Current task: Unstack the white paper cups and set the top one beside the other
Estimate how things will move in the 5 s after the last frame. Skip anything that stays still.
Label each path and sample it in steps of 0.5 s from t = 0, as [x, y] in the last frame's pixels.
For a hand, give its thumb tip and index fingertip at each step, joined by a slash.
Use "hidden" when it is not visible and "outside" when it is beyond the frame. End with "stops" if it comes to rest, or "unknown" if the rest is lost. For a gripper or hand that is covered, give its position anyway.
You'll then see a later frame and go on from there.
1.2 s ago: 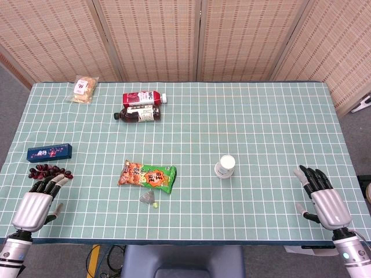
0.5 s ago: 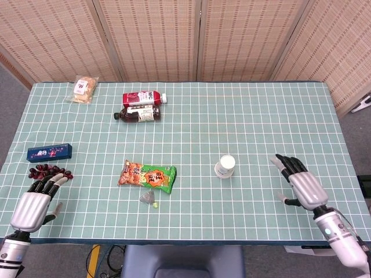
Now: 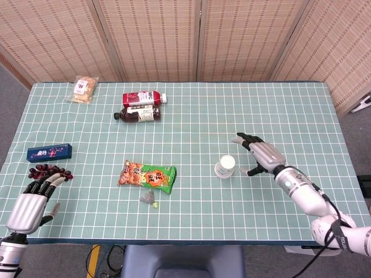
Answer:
white paper cup: [225, 166] [225, 166] [225, 166] [225, 166] [225, 165] [225, 163] [226, 157] [240, 154] [255, 160] [256, 166] [252, 166]
right robot hand: [241, 170]/[232, 140] [230, 170]/[220, 143] [228, 171]/[220, 145] [228, 171]/[220, 147] [228, 169]/[221, 151] [229, 167]/[221, 151] [232, 163]/[223, 146] [246, 161]/[237, 142] [261, 166]/[253, 149] [260, 171]/[253, 155] [256, 171]/[249, 155]

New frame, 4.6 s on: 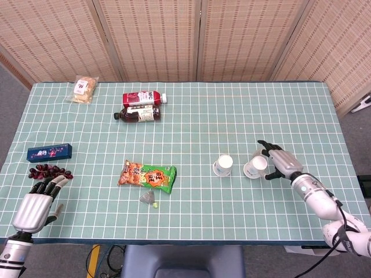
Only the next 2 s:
right robot hand: [260, 171]/[253, 156] [255, 171]/[248, 155] [262, 173]/[254, 143] [283, 186]/[275, 152] [296, 198]/[291, 164]

